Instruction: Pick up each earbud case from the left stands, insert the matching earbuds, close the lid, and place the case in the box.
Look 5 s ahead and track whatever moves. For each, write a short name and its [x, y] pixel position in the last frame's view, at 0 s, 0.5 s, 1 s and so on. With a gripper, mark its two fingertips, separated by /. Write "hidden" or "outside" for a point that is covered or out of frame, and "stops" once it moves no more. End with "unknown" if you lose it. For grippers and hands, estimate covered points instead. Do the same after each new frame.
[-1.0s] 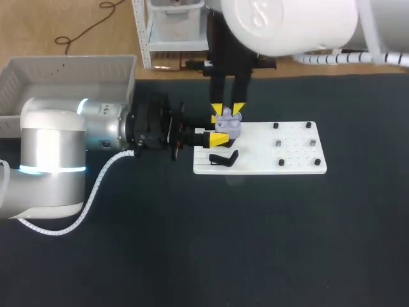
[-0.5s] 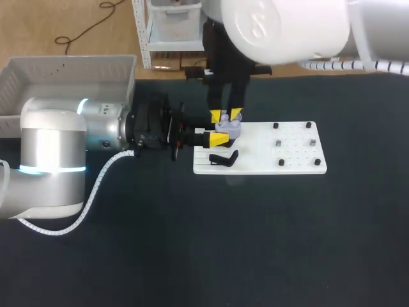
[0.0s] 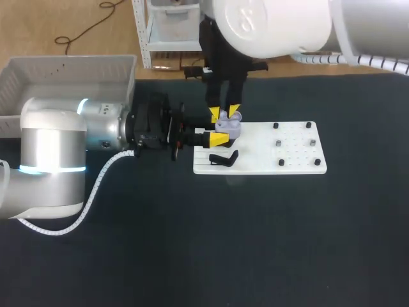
lavender earbud case: [228, 125] [228, 125] [228, 125] [228, 125] [228, 125] [228, 125] [228, 125] [228, 125] [228, 129] [228, 129] [212, 102]
lavender earbud: [224, 116] [223, 116] [223, 118] [223, 120] [223, 122] [223, 123] [223, 124] [223, 124] hidden hidden hidden
robot's left gripper: [228, 126]/[228, 135] [228, 126]/[228, 135] [228, 126]/[228, 135] [228, 127]/[228, 135] [228, 127]/[228, 135] [228, 127]/[228, 135] [228, 127]/[228, 135] [228, 127]/[228, 135] [228, 127]/[228, 136] [228, 127]/[228, 135] [213, 102]/[212, 110]
robot's right gripper: [219, 117]/[228, 116] [220, 116]/[228, 115] [219, 119]/[227, 117] [220, 122]/[227, 120] [219, 123]/[227, 122] [212, 123]/[233, 119] [218, 91]/[263, 95] [231, 109]/[273, 117] [228, 118]/[272, 123] [227, 89]/[276, 91] [251, 97]/[296, 93]

